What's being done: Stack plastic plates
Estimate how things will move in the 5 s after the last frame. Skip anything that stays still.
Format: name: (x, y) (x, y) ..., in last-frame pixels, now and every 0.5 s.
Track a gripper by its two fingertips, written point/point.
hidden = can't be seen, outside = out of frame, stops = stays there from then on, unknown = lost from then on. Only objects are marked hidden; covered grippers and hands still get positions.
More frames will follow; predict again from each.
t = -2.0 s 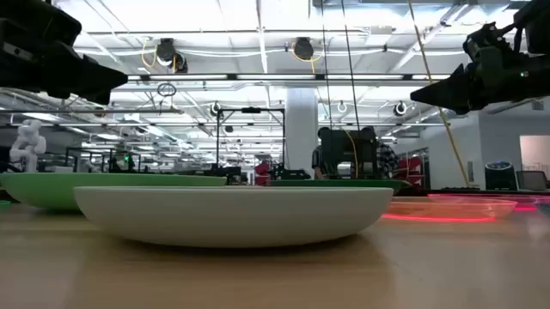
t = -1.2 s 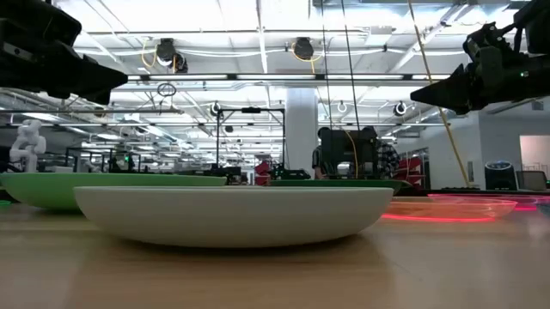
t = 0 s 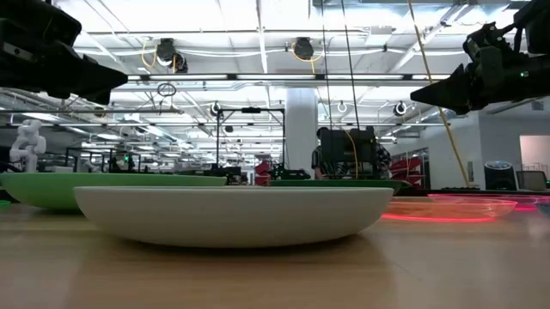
robot's left gripper: (127, 79)/(123, 77) (128, 25)/(124, 21) (126, 7)/(122, 2) (150, 48)/(149, 43) (149, 97)/(151, 95) (127, 160)/(128, 160) (122, 170)/(124, 170) (122, 170)/(123, 170) (117, 170)/(119, 170) (111, 170)/(113, 170) (112, 170)/(114, 170)
robot's right gripper: (412, 97)/(412, 97) (412, 96)/(412, 97) (411, 94)/(411, 96) (404, 78)/(404, 79) (414, 89)/(414, 89) (424, 99)/(424, 100) stops

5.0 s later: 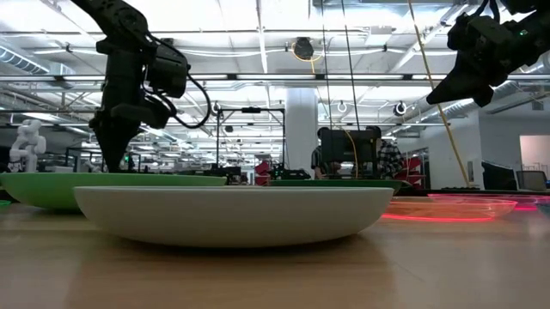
large green plate: (112, 192) (112, 192) (112, 192) (110, 192) (110, 192) (110, 192) (107, 191) (173, 151) (272, 107) (310, 121) (331, 150)
white plate: (234, 215) (234, 215) (234, 215) (234, 215) (234, 215) (234, 215) (246, 217) (270, 221) (275, 221) stops
robot's left gripper: (112, 170)/(114, 170) (129, 171)/(133, 171) (126, 184)/(129, 184) (118, 173)/(120, 171) (131, 178)/(132, 176) (124, 188)/(124, 187) (125, 190)/(125, 190) (158, 146)/(158, 146) (234, 100)/(235, 100) (277, 130)/(278, 130) (287, 145)/(289, 144)
robot's right gripper: (427, 102)/(427, 103) (427, 102)/(427, 103) (429, 104)/(429, 104) (429, 103)/(429, 104) (429, 105)/(430, 105) (429, 105)/(429, 105) (429, 104)/(429, 105) (422, 86)/(422, 87) (422, 41)/(421, 42) (432, 30)/(430, 32) (438, 37)/(437, 39)

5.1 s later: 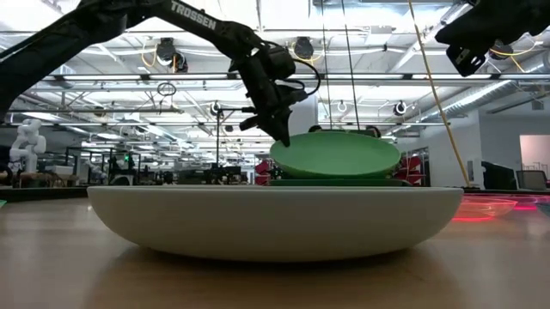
large green plate: (335, 155) (337, 173) (336, 184) stops
robot's left gripper: (287, 145)/(288, 144) (281, 148)/(289, 144) (295, 117)/(302, 113) (311, 55)/(314, 48) (281, 50)/(284, 42) (218, 47)/(222, 43) (168, 53)/(173, 62) (159, 41)/(163, 45) (143, 35)/(150, 35) (139, 39)/(146, 41) (139, 39)/(146, 41)
robot's right gripper: (438, 38)/(437, 40) (435, 43)/(434, 45) (431, 51)/(430, 52) (417, 77)/(417, 78) (416, 82)/(416, 84) (381, 73)/(381, 74) (315, 67)/(316, 67) (243, 90)/(243, 91) (200, 146)/(201, 146) (194, 177)/(200, 175) (192, 197)/(199, 194)

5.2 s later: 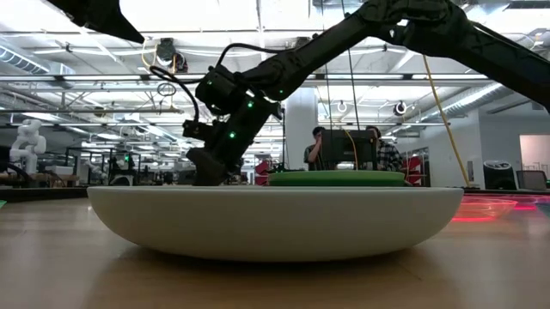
white plate: (275, 221) (275, 221) (275, 221) (275, 221) (275, 221) (275, 221) (275, 221) (275, 221) (275, 221) (274, 221) (259, 221)
small peach plate: hidden (205, 173) (260, 124) (321, 146) (336, 164) hidden hidden hidden hidden hidden hidden
robot's left gripper: (139, 39)/(146, 41) (139, 39)/(146, 41) (139, 41)/(146, 41) (140, 38)/(146, 37) (140, 37)/(146, 36) (141, 36)/(147, 35) (152, 29)/(158, 24) (155, 31)/(160, 27) (151, 26)/(153, 22) (149, 27)/(151, 25) (149, 28)/(150, 26)
robot's right gripper: (193, 199)/(197, 197) (188, 160)/(188, 160) (247, 111)/(247, 111) (305, 135)/(305, 135) (318, 157)/(319, 156) (317, 150)/(320, 150) (313, 79)/(316, 88) (272, 47)/(277, 58) (373, 117)/(385, 125) (413, 166)/(444, 172) (378, 210)/(401, 213)

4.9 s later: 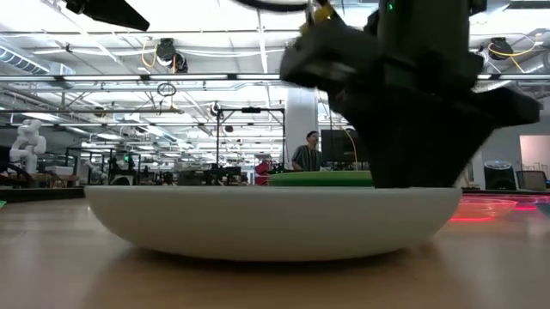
white plate: (272, 221) (206, 223) (216, 151) (251, 62) (306, 102) (328, 138) (335, 167) hidden hidden hidden hidden
robot's left gripper: (149, 27)/(150, 25) (149, 28)/(150, 26) (148, 27)/(149, 24) (142, 18)/(141, 13) (135, 14)/(133, 3) (132, 14)/(129, 2) (135, 17)/(133, 5) (139, 28)/(140, 16) (143, 55)/(146, 45) (156, 60)/(160, 56) (158, 60)/(162, 57)
robot's right gripper: (391, 214)/(419, 217) (366, 204)/(368, 205) (350, 148)/(350, 148) (313, 87)/(313, 87) (338, 105)/(338, 105) (348, 135)/(348, 135) (362, 175)/(362, 176) (356, 175)/(360, 177) (361, 136)/(367, 140) (389, 119)/(395, 124) (472, 190)/(481, 191)

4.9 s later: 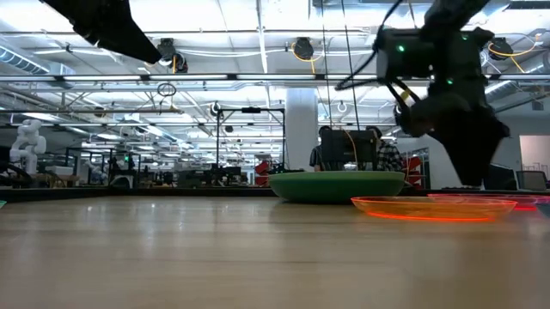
translucent orange plate: (434, 209) (431, 209) (428, 209) (416, 206) (405, 203) (379, 181) (353, 160) (334, 149) (342, 176) hidden hidden
robot's left gripper: (158, 60)/(162, 57) (162, 63)/(166, 61) (161, 63)/(166, 61) (161, 63)/(166, 61) (161, 63)/(166, 61) (161, 63)/(166, 61) (162, 62)/(167, 61) (162, 63)/(166, 61) (155, 74)/(157, 67) (42, 144)/(28, 137) outside
robot's right gripper: (466, 186)/(474, 187) (459, 193)/(469, 194) (439, 205)/(448, 207) (427, 205)/(427, 205) (419, 188)/(419, 188) (367, 144)/(367, 144) (338, 112)/(338, 112) (361, 145)/(361, 145) (361, 164)/(364, 166) (353, 137)/(359, 142) (351, 95)/(355, 100)

